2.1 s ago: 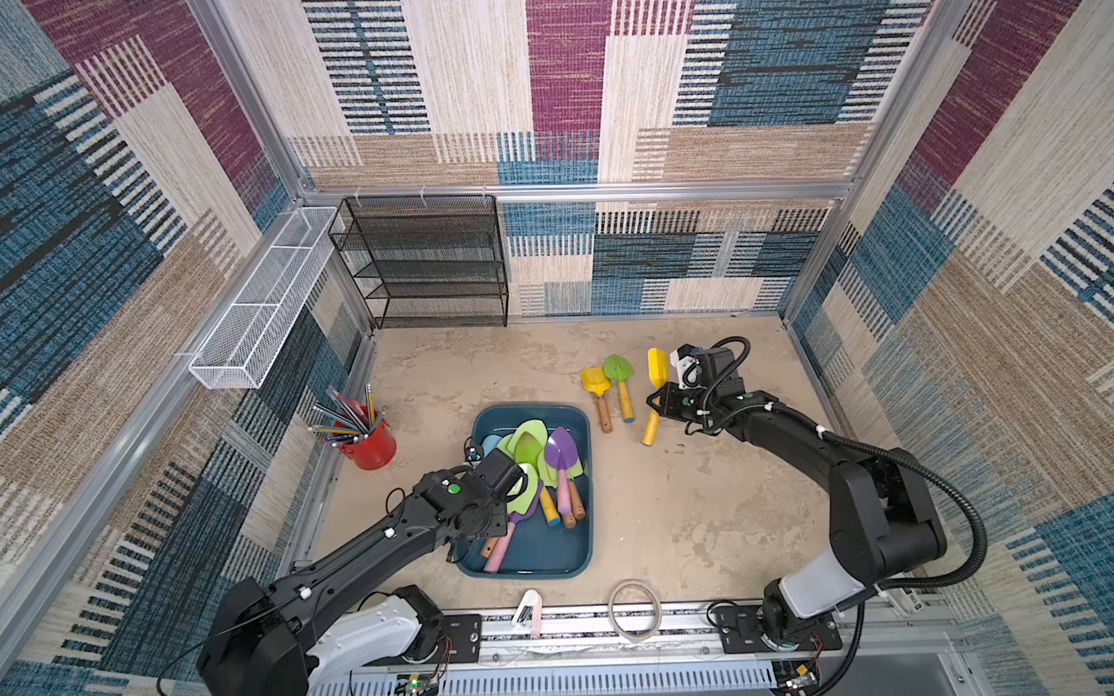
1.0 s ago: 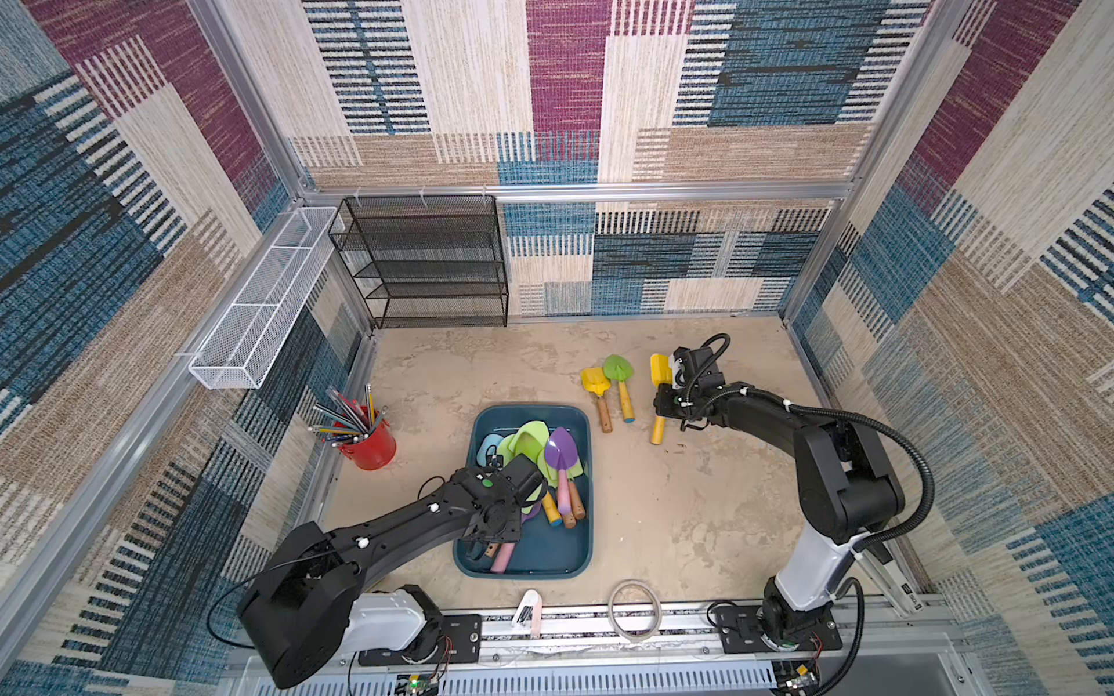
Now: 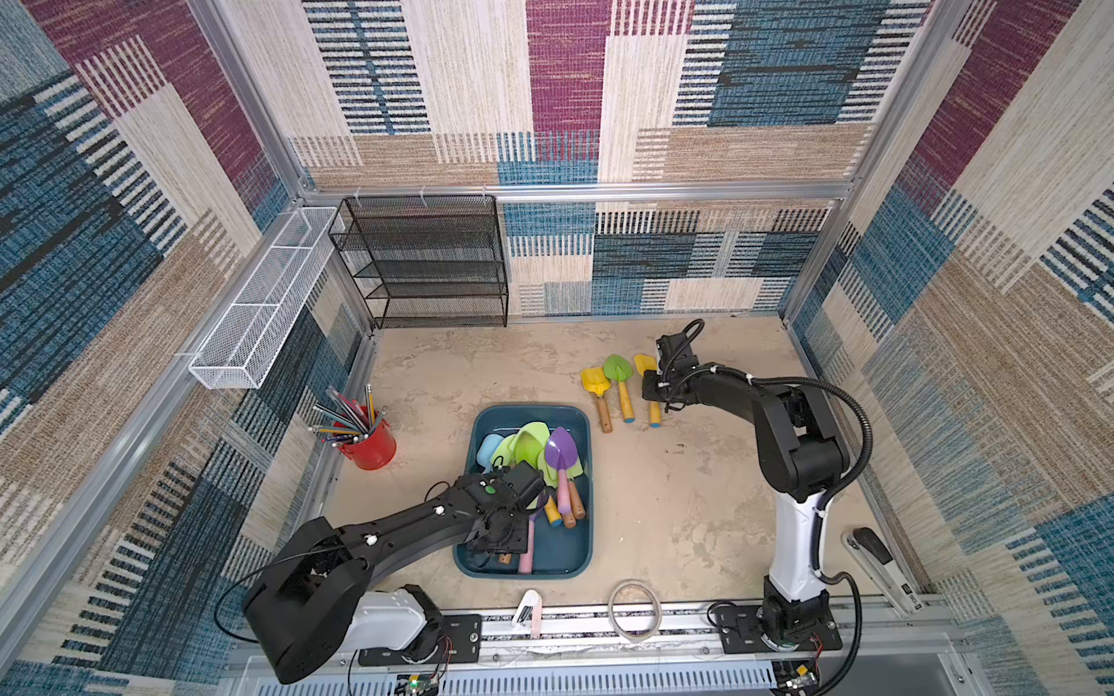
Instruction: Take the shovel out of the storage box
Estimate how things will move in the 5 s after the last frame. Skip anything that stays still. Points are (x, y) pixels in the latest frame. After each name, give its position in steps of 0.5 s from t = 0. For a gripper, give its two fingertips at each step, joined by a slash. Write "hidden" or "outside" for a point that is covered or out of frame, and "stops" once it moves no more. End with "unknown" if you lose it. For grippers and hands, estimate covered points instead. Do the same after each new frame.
light green shovel with wooden handle: (515, 512) (515, 512) (515, 512) (517, 501) (519, 487) (521, 473) (523, 454) (529, 446) (535, 443) (542, 439) (555, 432)
robot's left gripper: (490, 542)/(518, 542) (490, 543)/(519, 543) (492, 545)/(520, 545) (504, 543)/(517, 544) (509, 528)/(521, 529) (516, 507)/(527, 507) (530, 492)/(538, 489) (545, 480)/(551, 475) (556, 471)/(559, 466) stops
robot's right gripper: (649, 389)/(655, 389) (648, 387)/(656, 388) (648, 385)/(664, 387) (651, 380)/(668, 382) (645, 374)/(663, 375) (612, 395)/(633, 396) (586, 436)/(596, 439) (566, 450)/(570, 453) (549, 450)/(550, 454) (541, 451)/(541, 455) (541, 451)/(541, 454)

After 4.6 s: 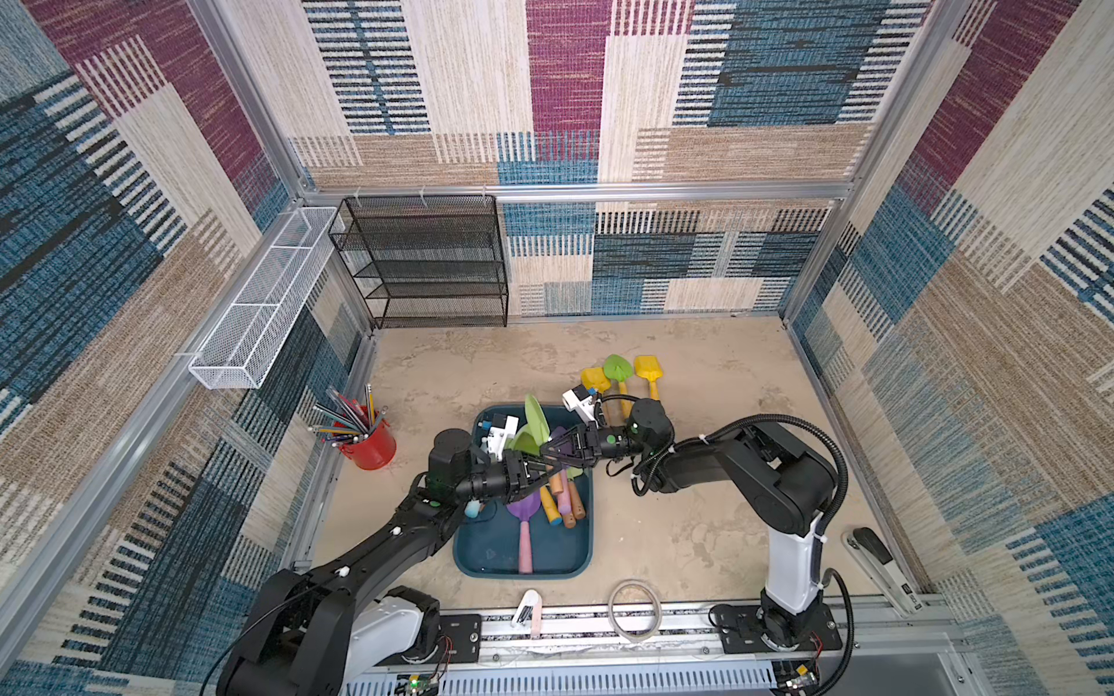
light green shovel with wooden handle: (543, 438) (558, 430) (573, 421) (604, 398) (630, 374) (675, 379) stops
robot's left gripper: (557, 472)/(560, 467) (550, 473)/(560, 461) (509, 499)/(533, 487) (491, 510)/(520, 499) (494, 516)/(526, 509) (499, 523)/(532, 520) (498, 525)/(531, 521) (496, 529)/(529, 526) (495, 531)/(528, 528) (498, 529)/(531, 527) (502, 534)/(535, 534)
robot's right gripper: (541, 451)/(541, 454) (542, 450)/(542, 453) (564, 428)/(565, 431) (598, 401)/(600, 404) (626, 383)/(633, 385) (669, 390)/(679, 392) (678, 390)/(687, 392) (674, 390)/(683, 392) (671, 382)/(684, 384) (674, 377)/(694, 380) (658, 387)/(678, 389)

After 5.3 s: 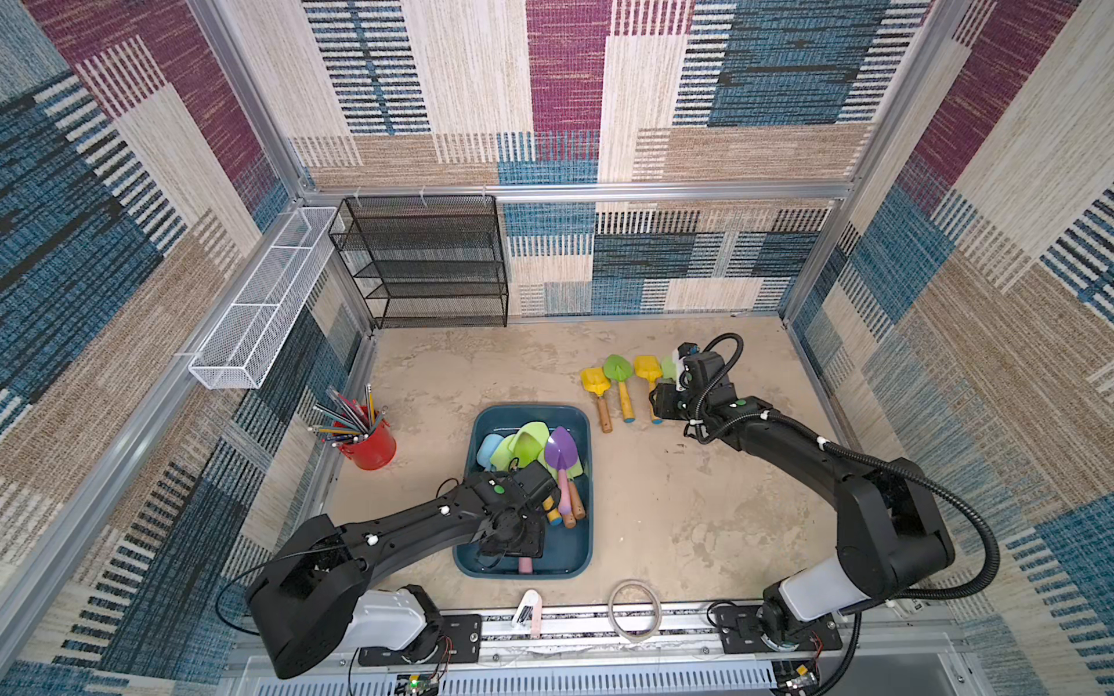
square purple shovel with pink handle: (524, 519) (524, 519) (521, 509) (519, 489) (525, 468) (534, 455) (542, 450) (548, 448) (548, 446) (548, 441) (569, 425)
robot's left gripper: (505, 547)/(537, 548) (517, 553)/(531, 554) (514, 545)/(526, 545) (514, 523)/(525, 522) (533, 498)/(542, 494) (546, 487)/(553, 483) (555, 484)/(560, 480) (562, 480)/(565, 476) (564, 478)/(567, 475) (555, 480)/(565, 472) (526, 489)/(545, 481)
robot's right gripper: (651, 396)/(671, 398) (647, 400)/(667, 402) (647, 402)/(666, 403) (639, 399)/(658, 401) (606, 424)/(620, 425) (577, 446)/(585, 448) (558, 453)/(561, 457) (547, 457)/(549, 462) (546, 457)/(546, 459) (545, 455)/(546, 457) (564, 432)/(565, 434)

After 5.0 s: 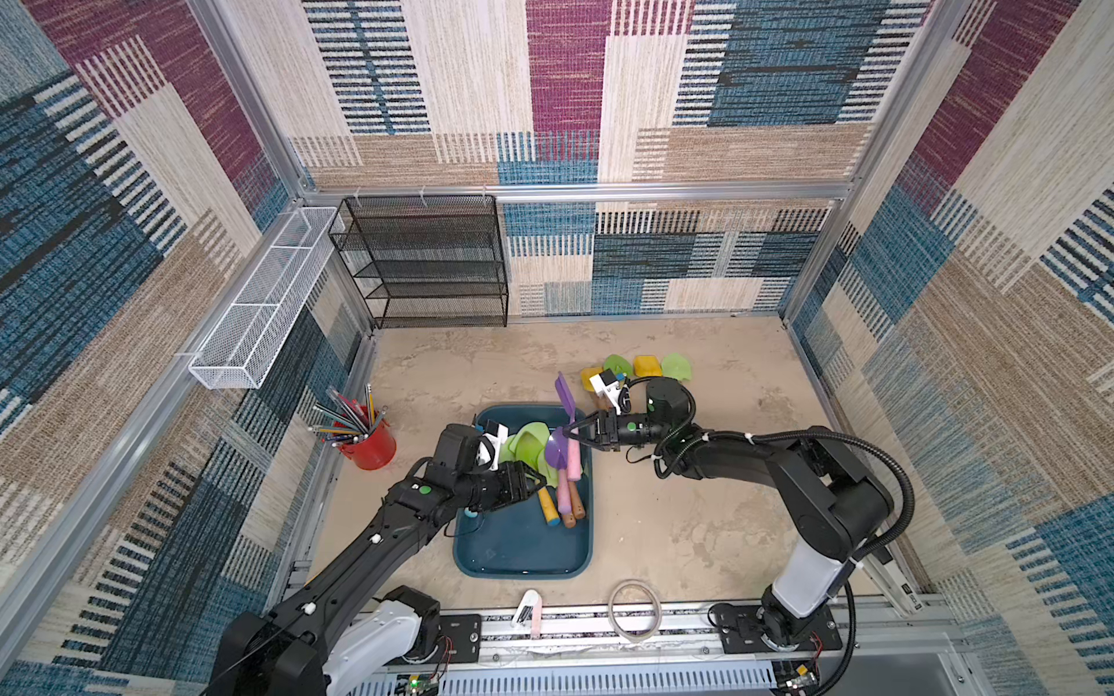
square purple shovel with pink handle: (569, 425) (619, 390) (664, 376) (690, 374) (703, 378) stops
robot's left gripper: (526, 489)/(545, 481) (527, 484)/(548, 477) (535, 478)/(558, 474) (539, 484)/(562, 482) (538, 486)/(562, 485) (535, 489)/(559, 488) (534, 490)/(558, 489) (540, 488)/(564, 488) (548, 497)/(570, 500) (539, 496)/(559, 502) (541, 497)/(557, 503)
robot's right gripper: (564, 432)/(565, 434) (609, 398)/(612, 400) (660, 384)/(667, 386) (691, 385)/(699, 387) (705, 385)/(713, 387) (705, 385)/(712, 387) (701, 382)/(714, 385) (706, 372)/(723, 377) (673, 393)/(688, 396) (659, 402)/(673, 405) (657, 405)/(671, 408)

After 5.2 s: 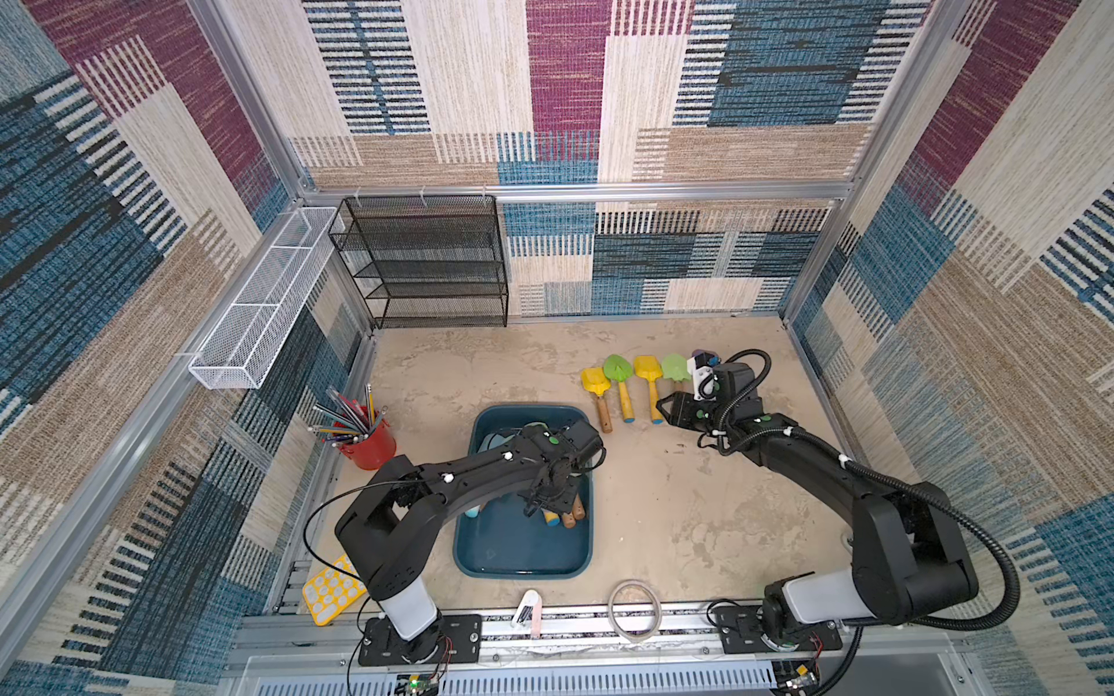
pointed purple shovel with pink handle: hidden hidden (533, 449) (534, 447) (529, 437) (534, 432) (534, 430) (534, 428) (534, 428) (548, 424) (601, 401)
robot's left gripper: (542, 498)/(557, 503) (543, 495)/(555, 499) (521, 493)/(533, 495) (528, 492)/(539, 489) (532, 476)/(539, 471) (538, 471)/(543, 465) (541, 470)/(545, 465) (542, 469)/(546, 464) (534, 469)/(544, 458) (518, 465)/(531, 455) (509, 471)/(526, 460)
robot's right gripper: (657, 404)/(671, 408) (655, 402)/(668, 405) (634, 406)/(651, 409) (605, 421)/(615, 423) (570, 434)/(577, 437) (543, 437)/(547, 440) (533, 435)/(534, 438) (531, 433)/(532, 436) (532, 434)/(532, 436) (543, 431)/(544, 433) (592, 403)/(593, 405)

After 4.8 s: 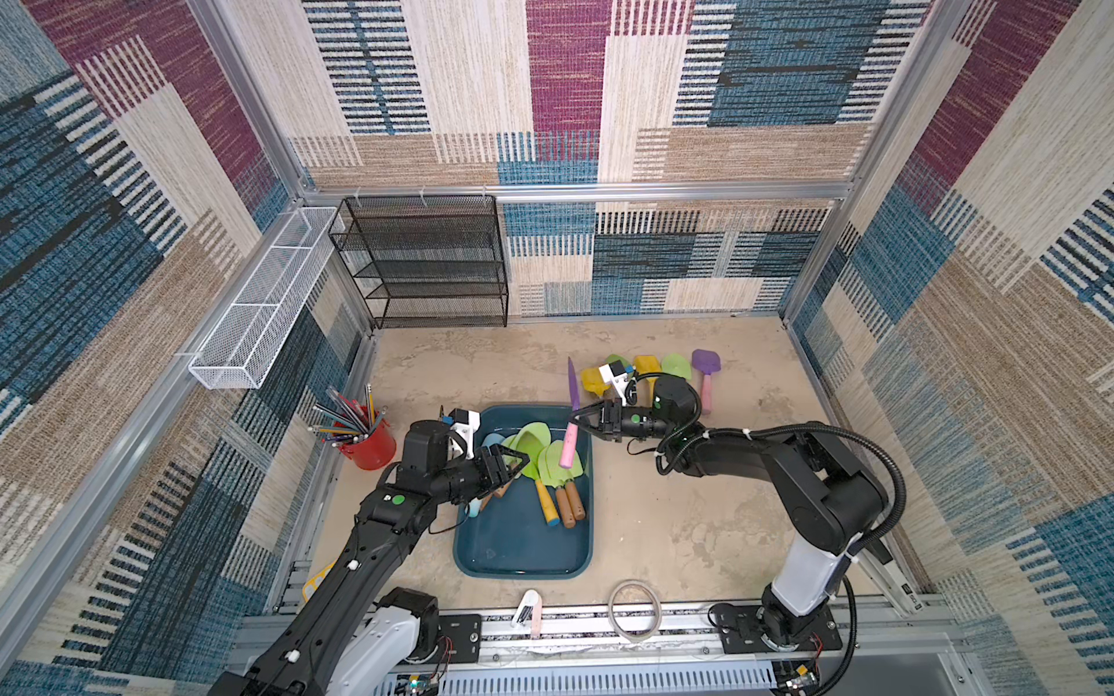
pointed purple shovel with pink handle: (573, 412) (642, 383) (712, 377) (733, 383) stops
robot's left gripper: (512, 469)/(528, 458) (515, 478)/(534, 469) (525, 479)/(545, 471) (526, 480)/(545, 473) (525, 483)/(544, 476) (524, 485)/(543, 478) (524, 485)/(543, 478) (529, 481)/(550, 475) (548, 486)/(568, 483) (566, 495)/(582, 492) (570, 496)/(588, 494)
robot's right gripper: (569, 417)/(570, 419) (636, 382)/(640, 384) (710, 385)/(717, 388) (731, 391)/(738, 394) (732, 386)/(739, 390) (732, 379)/(740, 382) (729, 378)/(742, 383) (732, 374)/(752, 384) (690, 387)/(710, 394) (678, 403)/(698, 408) (677, 406)/(696, 410)

